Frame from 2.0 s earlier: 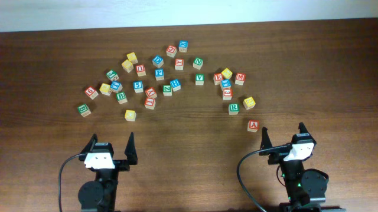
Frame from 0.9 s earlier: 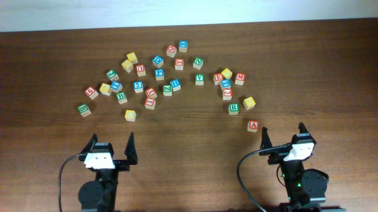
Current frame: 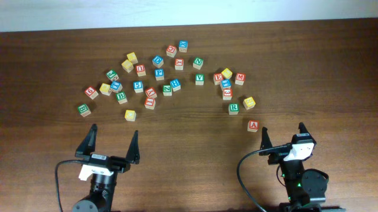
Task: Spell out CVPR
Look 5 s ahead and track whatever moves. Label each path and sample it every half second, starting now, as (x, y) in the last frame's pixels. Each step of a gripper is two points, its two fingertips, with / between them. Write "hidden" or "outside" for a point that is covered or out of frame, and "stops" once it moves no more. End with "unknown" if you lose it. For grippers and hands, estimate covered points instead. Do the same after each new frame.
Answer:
robot's left gripper: (96, 125)/(132, 130) (106, 108)/(141, 120) (122, 78)/(151, 93) (114, 81)/(143, 84) (105, 88)/(135, 84) (108, 85)/(138, 80) (121, 85)/(150, 81) (122, 82)/(151, 77) (125, 84)/(152, 77) (115, 110)/(143, 105) (124, 116)/(140, 115)

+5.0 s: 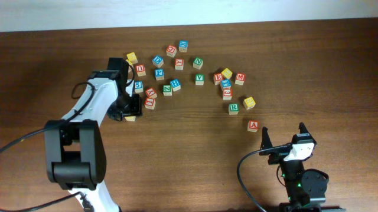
yellow C letter block: (131, 115) (131, 115) (134, 118) (171, 125) (173, 130) stops
robot's left gripper: (124, 116)/(140, 115) (128, 116)/(137, 116) (133, 119)/(137, 119) (168, 124)/(173, 124) (170, 130)/(175, 130) (171, 129)/(179, 129) (167, 126)/(185, 126) (120, 92)/(140, 84) (98, 94)/(124, 81) (121, 87)/(147, 75) (170, 64)/(195, 62)

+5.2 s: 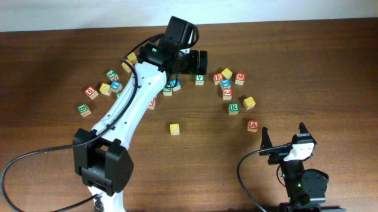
green V letter block: (200, 79) hidden hidden hidden hidden hidden hidden (188, 104) (192, 127) (188, 127) (188, 127)
robot's left gripper: (175, 61)/(204, 63) (176, 63)/(203, 64) (190, 77)/(208, 78) (194, 77)/(209, 77) (195, 79)/(205, 79) (195, 77)/(201, 77) (193, 80)/(199, 80) (183, 100)/(189, 100) (190, 127)/(195, 127) (185, 124)/(192, 124) (185, 126)/(191, 126)

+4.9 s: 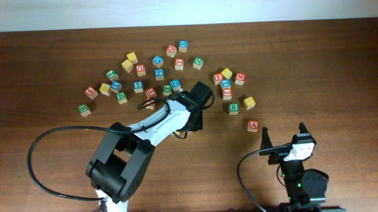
robot's left gripper: (184, 125)/(191, 125) (184, 126)/(194, 126) (183, 111)/(196, 110) (101, 87)/(128, 74) (121, 88)/(144, 77) (141, 95)/(159, 89) (159, 87)/(175, 81) (108, 95)/(125, 85) (104, 96)/(122, 86) (105, 94)/(123, 86) (79, 99)/(100, 87)

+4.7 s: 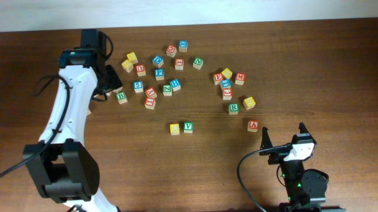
robot's left gripper: (94, 95)/(113, 86) (94, 98)/(116, 83) (98, 99)/(124, 86) (88, 104)/(112, 88) (90, 103)/(113, 87) (90, 103)/(113, 87) (90, 104)/(113, 88) (91, 103)/(116, 88) (115, 82)/(141, 72) (149, 67)/(172, 62) (151, 72)/(168, 68)
robot's right gripper: (265, 128)/(296, 126) (265, 128)/(296, 126) (267, 125)/(298, 121) (272, 138)/(305, 116) (244, 98)/(267, 92) (230, 99)/(251, 102) (244, 107)/(271, 113) (231, 99)/(256, 104) (233, 97)/(258, 102) (261, 98)/(289, 104) (270, 98)/(298, 106)

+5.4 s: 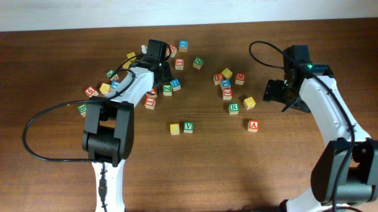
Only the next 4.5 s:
blue P letter block: hidden hidden hidden hidden (189, 102) (203, 123) (201, 126) stops
robot's left gripper: (152, 76)/(166, 73) (155, 74)/(164, 72) (157, 73)/(161, 72) (153, 64)/(158, 63) (196, 102)/(200, 102) (200, 121)/(205, 121) (198, 126)/(206, 127) (197, 128)/(204, 128) (197, 125)/(208, 125) (191, 93)/(202, 92)

